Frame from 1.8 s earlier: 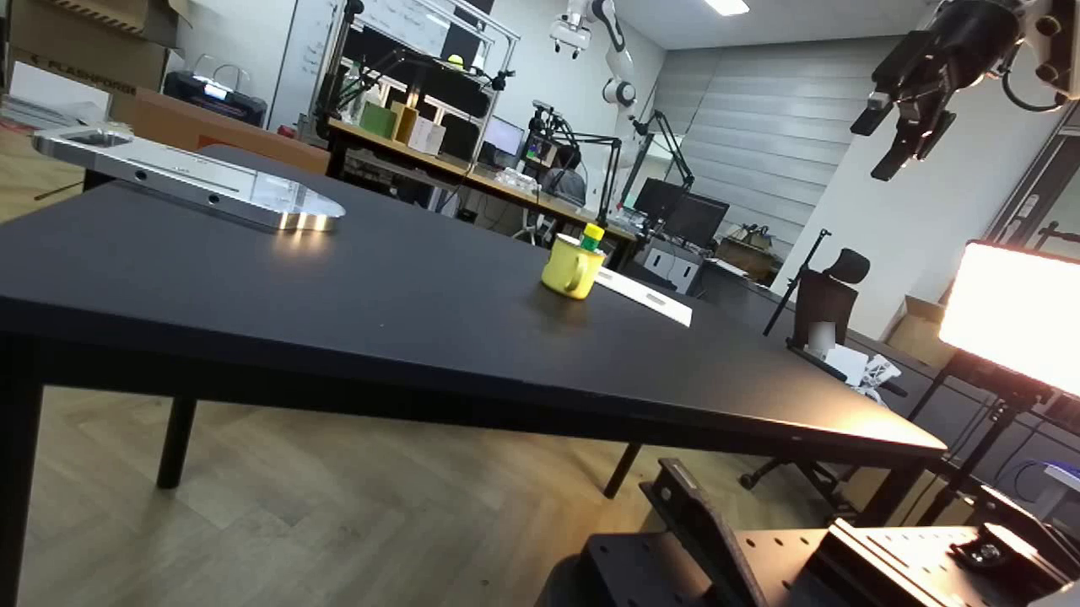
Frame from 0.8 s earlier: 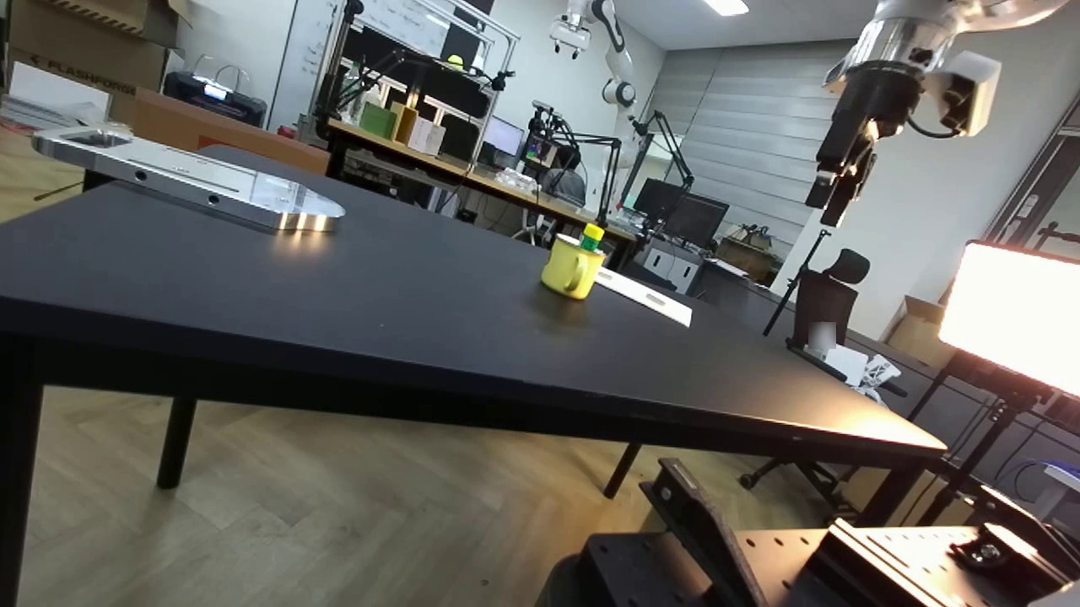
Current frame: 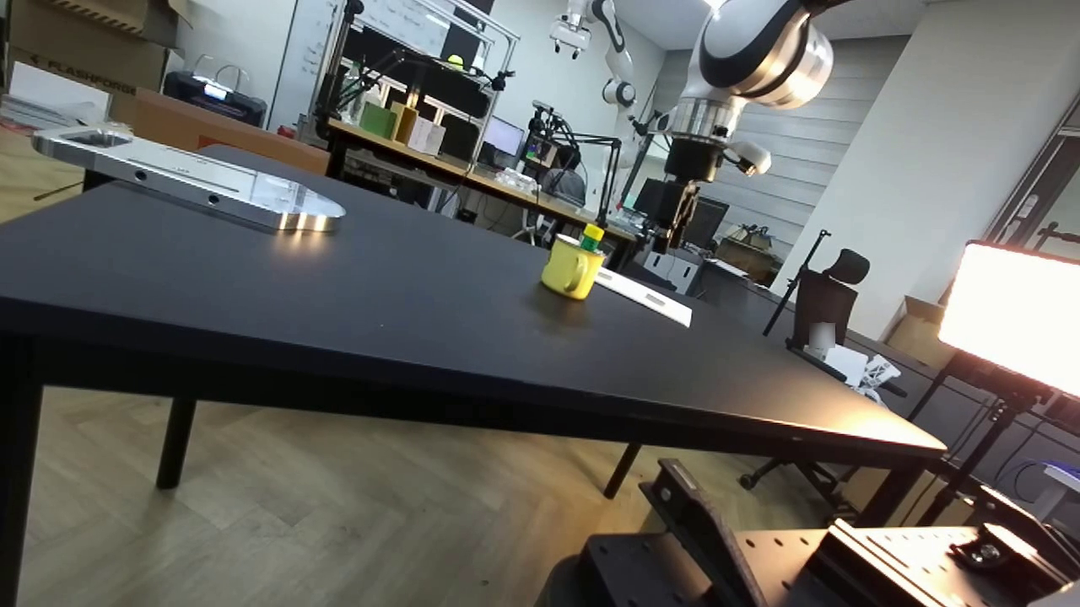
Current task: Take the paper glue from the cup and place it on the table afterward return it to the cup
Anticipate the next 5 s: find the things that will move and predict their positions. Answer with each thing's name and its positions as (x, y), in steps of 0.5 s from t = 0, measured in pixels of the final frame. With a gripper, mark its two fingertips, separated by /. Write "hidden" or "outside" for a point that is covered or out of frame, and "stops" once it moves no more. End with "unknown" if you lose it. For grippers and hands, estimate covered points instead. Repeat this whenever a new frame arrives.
green and yellow glue stick: (584, 255) (584, 255) (584, 255) (584, 255) (594, 250) (634, 233) (674, 215) (718, 220) (773, 268) (804, 304) (810, 328)
gripper: (671, 246)/(659, 252) (623, 243)/(609, 249) (604, 236)/(589, 239) (600, 242)/(588, 242) (590, 241)/(583, 240) (600, 223)/(592, 221) (652, 184)/(643, 181) (745, 195)/(734, 193) (808, 253)/(795, 250) (817, 296)/(802, 292) (824, 320)/(809, 314)

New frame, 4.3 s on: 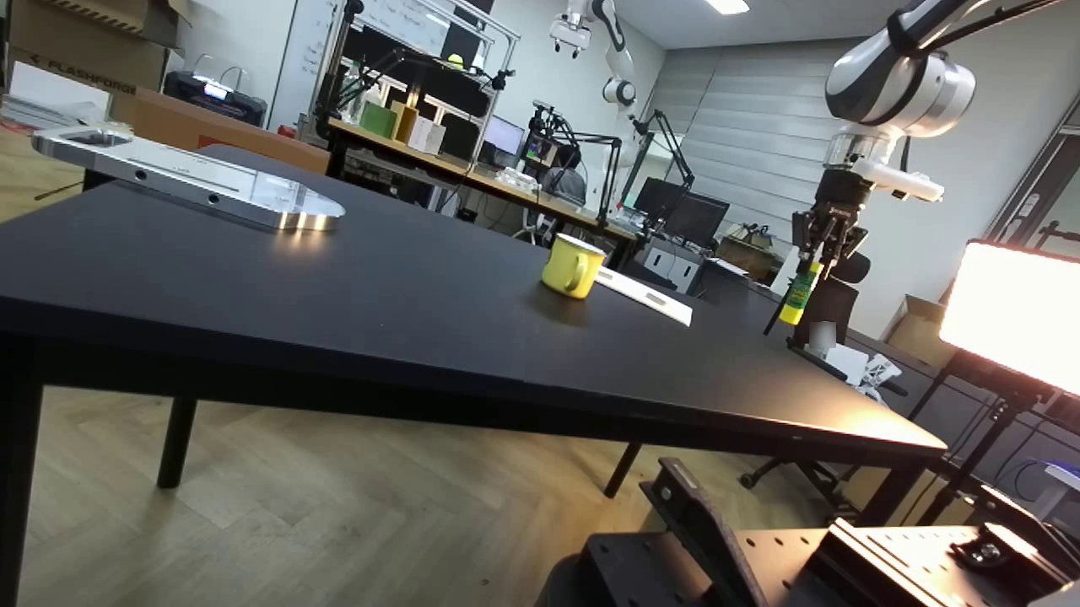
green and yellow glue stick: (802, 293) (807, 317) (813, 341) (820, 359) stops
gripper: (816, 278)/(802, 274) (821, 311)/(806, 306) (829, 329)/(814, 324) (838, 347)/(823, 341) (845, 343)/(816, 332) (860, 293)/(817, 282) (865, 292)/(821, 280) (867, 301)/(823, 289) (872, 326)/(826, 309) (881, 334)/(832, 316) (868, 341)/(820, 320)

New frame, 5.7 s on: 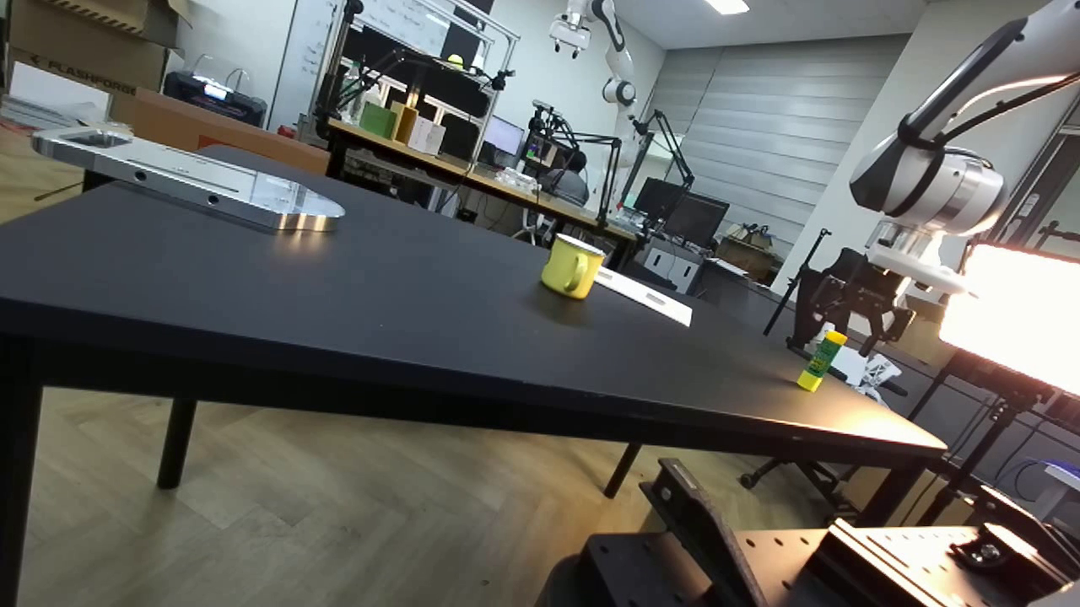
green and yellow glue stick: (822, 361) (821, 360) (806, 338) (780, 288) (737, 235) (696, 200) (696, 205) (675, 216) (641, 225) (607, 234) (597, 244)
gripper: (861, 353)/(816, 334) (837, 354)/(816, 345) (821, 339)/(805, 331) (801, 280)/(786, 273) (747, 220)/(734, 212) (710, 193)/(697, 184) (714, 195)/(700, 187) (686, 208)/(673, 200) (631, 206)/(618, 198) (611, 225)/(598, 218) (609, 240)/(596, 234)

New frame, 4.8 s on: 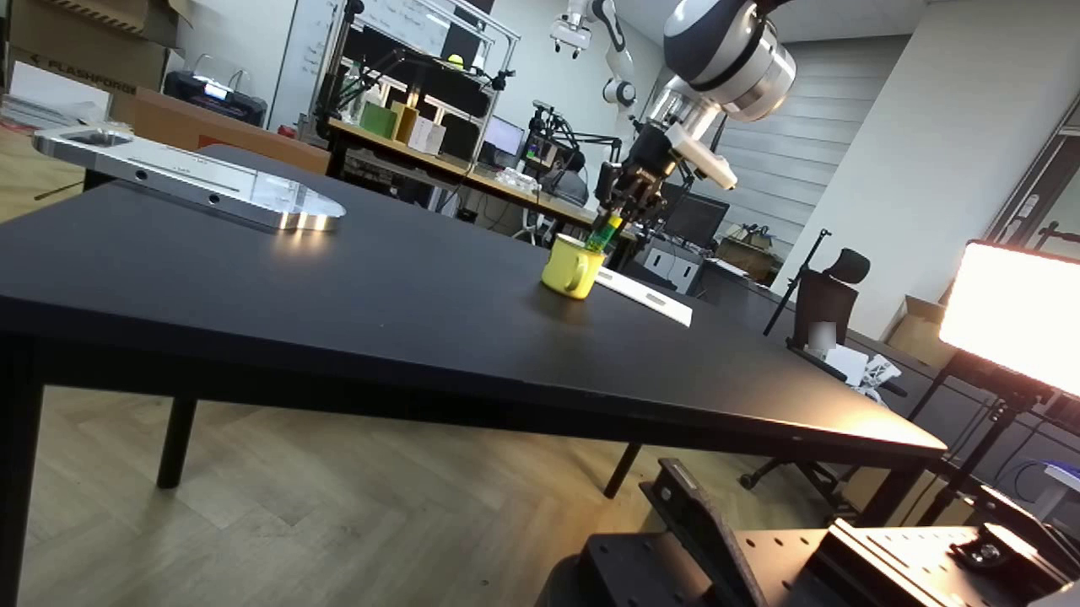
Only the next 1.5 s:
green and yellow glue stick: (599, 241) (590, 248) (576, 251) (572, 250)

